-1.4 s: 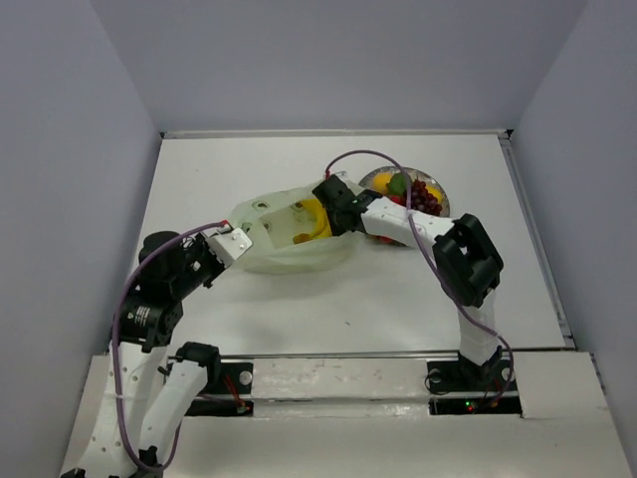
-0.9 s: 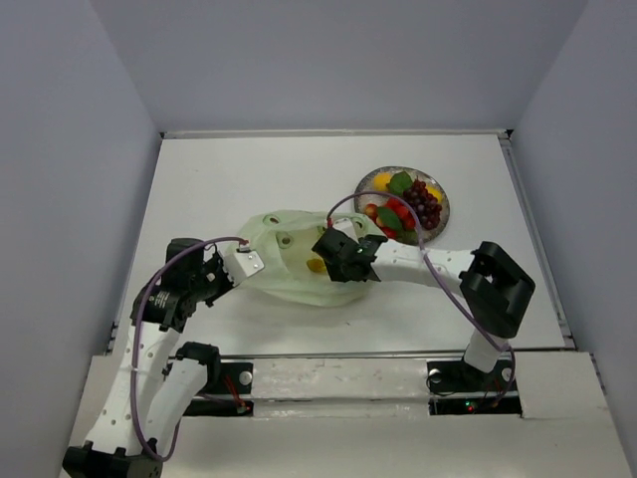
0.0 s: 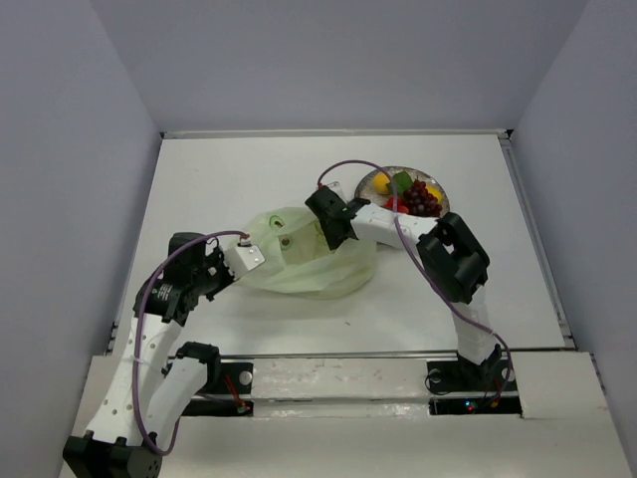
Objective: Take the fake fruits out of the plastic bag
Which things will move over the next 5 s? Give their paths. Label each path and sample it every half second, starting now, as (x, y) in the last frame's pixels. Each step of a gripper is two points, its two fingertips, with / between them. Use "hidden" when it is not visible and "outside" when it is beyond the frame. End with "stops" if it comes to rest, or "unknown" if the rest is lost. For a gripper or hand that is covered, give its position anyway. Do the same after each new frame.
pale green plastic bag: (307, 253) (297, 238) (296, 233) (294, 233) (294, 234) (294, 234) (294, 234) (292, 240) (305, 260) (312, 267) (298, 244)
yellow banana bunch: (326, 235) (309, 215) (326, 127) (388, 167) (395, 196) (396, 191) stops
robot's left gripper: (224, 273)/(224, 273) (210, 232)/(210, 232) (206, 220)/(206, 220) (201, 219)/(201, 219) (202, 221)/(202, 221) (203, 220)/(203, 220) (206, 221)/(206, 221) (214, 229)/(214, 229) (216, 261)/(216, 261) (228, 275)/(228, 275) (196, 238)/(196, 238)
robot's right gripper: (339, 242)/(352, 238) (306, 223)/(318, 214) (295, 139)/(309, 135) (392, 168)/(407, 166) (398, 189)/(419, 182) (395, 190)/(423, 181) (352, 163)/(382, 149) (309, 261)/(320, 251) (351, 299)/(373, 290) (365, 310)/(384, 303) (321, 251)/(321, 251)

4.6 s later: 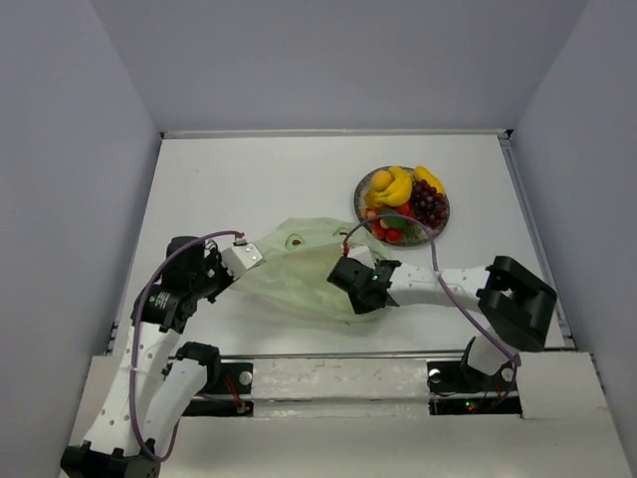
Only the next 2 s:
pale green plastic bag: (313, 268) (296, 241) (284, 221) (288, 221) (291, 220)
small red grape: hidden hidden (290, 199) (283, 206) (279, 211)
robot's left gripper: (224, 273)/(224, 273) (193, 228)/(193, 228) (196, 232)/(196, 232) (201, 247)/(202, 248) (182, 200)/(217, 217)
robot's right gripper: (363, 304)/(375, 300) (315, 233)/(315, 233) (320, 251)/(328, 247) (304, 242)/(323, 233) (285, 198)/(316, 185)

